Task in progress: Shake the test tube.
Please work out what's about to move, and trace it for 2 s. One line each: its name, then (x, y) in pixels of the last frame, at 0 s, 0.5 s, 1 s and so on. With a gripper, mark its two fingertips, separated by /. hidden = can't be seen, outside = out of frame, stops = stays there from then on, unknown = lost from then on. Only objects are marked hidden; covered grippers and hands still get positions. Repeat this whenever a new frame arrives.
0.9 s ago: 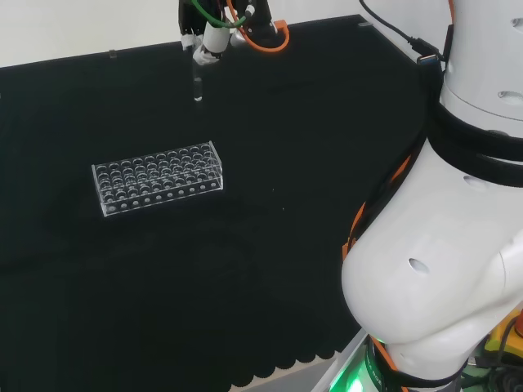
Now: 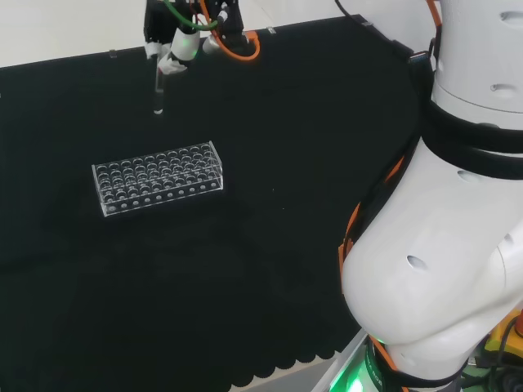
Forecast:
clear test tube: (160, 84) (200, 86) (206, 87) (172, 87) (212, 96)
robot gripper: (153, 55)/(165, 69) (191, 57)/(202, 71) (198, 57)/(209, 71) (167, 55)/(178, 69) (202, 67)/(213, 79)

